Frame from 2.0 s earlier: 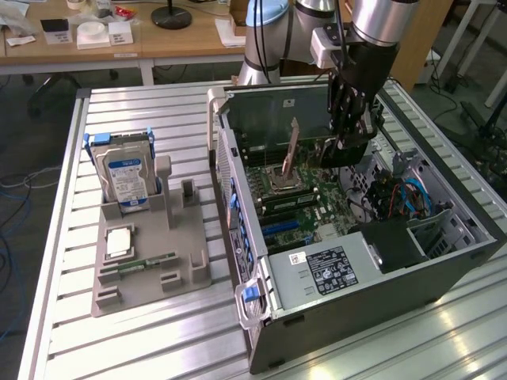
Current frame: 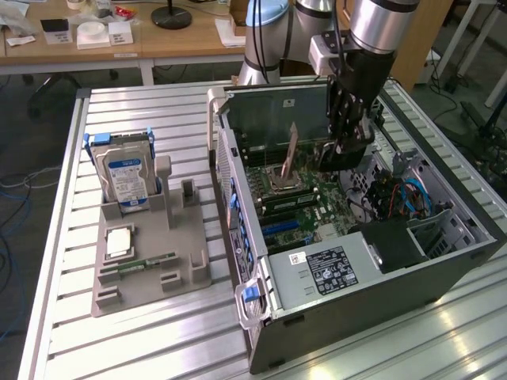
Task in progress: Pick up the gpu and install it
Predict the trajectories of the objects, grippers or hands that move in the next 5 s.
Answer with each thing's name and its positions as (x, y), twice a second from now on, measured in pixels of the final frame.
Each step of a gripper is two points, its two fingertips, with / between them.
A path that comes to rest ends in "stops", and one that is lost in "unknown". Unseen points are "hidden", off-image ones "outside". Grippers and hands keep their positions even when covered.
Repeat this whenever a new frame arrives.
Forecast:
graphics card with metal bracket: (323, 158) (322, 161) (321, 164) (320, 167) (319, 169) (319, 169) (319, 169) (319, 169) (319, 171) (318, 173) (317, 176)
black robot gripper: (338, 157)/(336, 150) (337, 159)/(335, 153) (336, 162)/(333, 156) (334, 165)/(332, 159) (334, 166)/(331, 160) (334, 167)/(331, 160) (334, 167)/(331, 161) (334, 168)/(331, 161) (333, 169)/(331, 163) (332, 171)/(330, 165) (331, 174)/(329, 167)

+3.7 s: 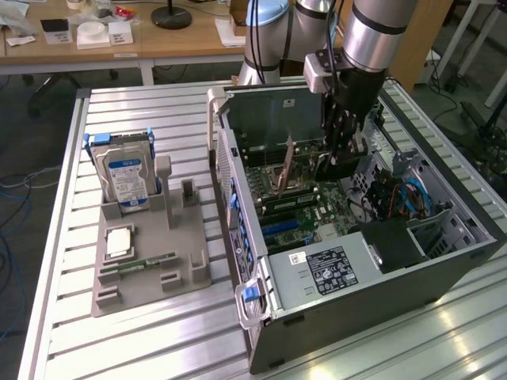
graphics card with metal bracket: (319, 169) (318, 172) (317, 174) (316, 177) stops
black robot gripper: (334, 168)/(331, 161) (333, 170)/(330, 164) (332, 172)/(329, 166) (331, 175)/(328, 168) (330, 176)/(328, 170) stops

